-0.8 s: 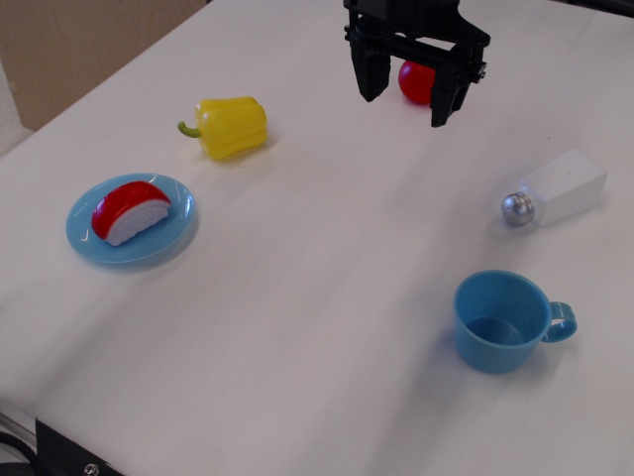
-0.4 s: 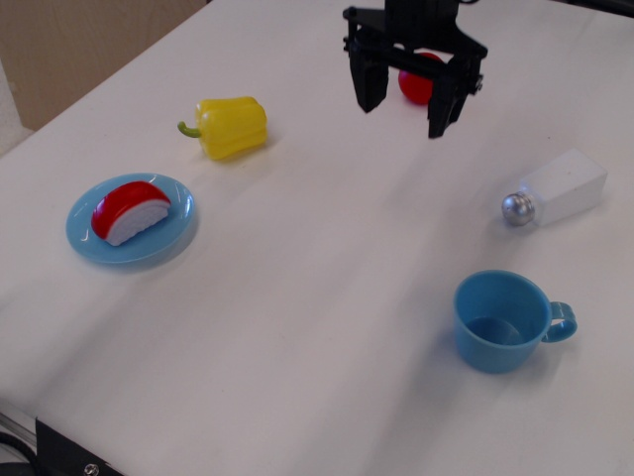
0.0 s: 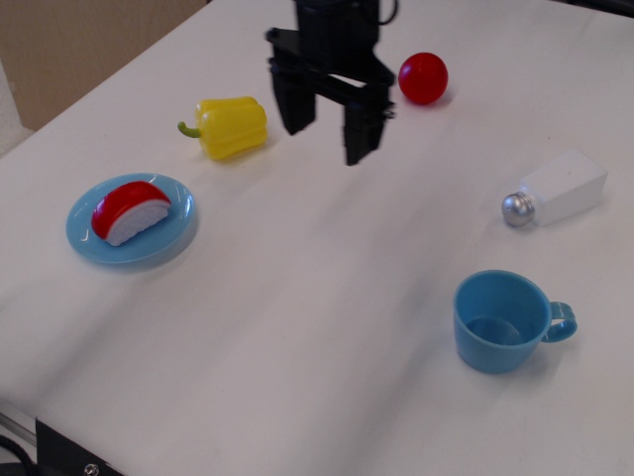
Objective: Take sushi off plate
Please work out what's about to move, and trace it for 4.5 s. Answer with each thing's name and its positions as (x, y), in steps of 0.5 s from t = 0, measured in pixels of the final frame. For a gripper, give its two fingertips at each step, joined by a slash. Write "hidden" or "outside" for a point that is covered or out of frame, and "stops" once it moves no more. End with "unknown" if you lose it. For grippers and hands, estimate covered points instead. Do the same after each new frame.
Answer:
red and white sushi: (131, 212) (131, 212) (131, 212) (131, 212) (129, 214) (125, 194) (204, 202) (290, 254) (322, 302) (343, 326)
black robot gripper: (293, 134)/(352, 165) (176, 148)/(226, 184) (89, 165)/(134, 204) (89, 200)/(133, 237) (92, 217)/(125, 245) (89, 202)/(116, 226) (165, 213)/(192, 238) (250, 264)/(274, 293) (285, 310)/(305, 341) (304, 332)/(323, 373)

